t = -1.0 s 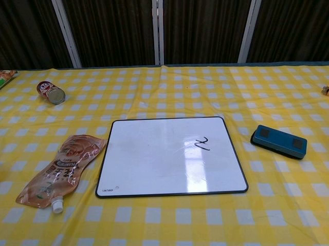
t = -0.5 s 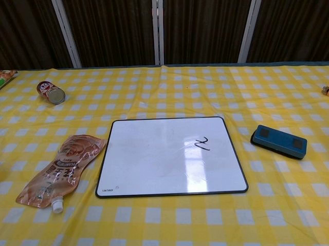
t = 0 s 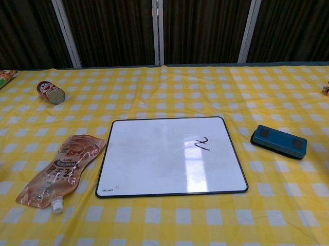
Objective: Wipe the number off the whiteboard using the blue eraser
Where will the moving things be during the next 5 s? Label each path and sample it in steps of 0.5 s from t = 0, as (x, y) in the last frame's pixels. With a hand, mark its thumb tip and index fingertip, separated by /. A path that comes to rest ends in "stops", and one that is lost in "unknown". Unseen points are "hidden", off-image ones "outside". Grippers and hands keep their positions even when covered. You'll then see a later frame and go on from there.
blue eraser: (279, 142) (279, 142) (279, 142) (278, 139) (278, 137) (277, 136) (276, 136) (269, 126) (237, 125) (196, 142) (183, 150)
right robot hand: outside (282, 150)/(267, 110) (286, 154)/(273, 111) (292, 150)/(281, 108) (292, 144)/(282, 113) (285, 144)/(275, 123) (282, 145)/(273, 125) (274, 136)/(266, 115) (244, 134)/(235, 113) (204, 152)/(195, 130) (191, 159)/(183, 138)

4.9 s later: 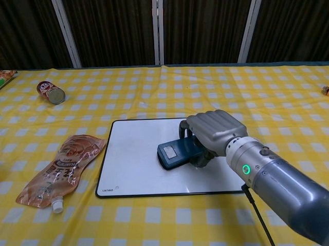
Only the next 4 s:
blue eraser: (182, 152) (186, 143) (214, 134) (202, 148) (203, 151) (222, 136) (257, 112) (299, 123) (324, 130)
right robot hand: (190, 160)/(182, 139) (193, 152)/(187, 132) (220, 142)/(214, 123) (209, 156)/(202, 136) (210, 159)/(202, 138) (229, 145)/(222, 125) (262, 121)/(254, 101) outside outside

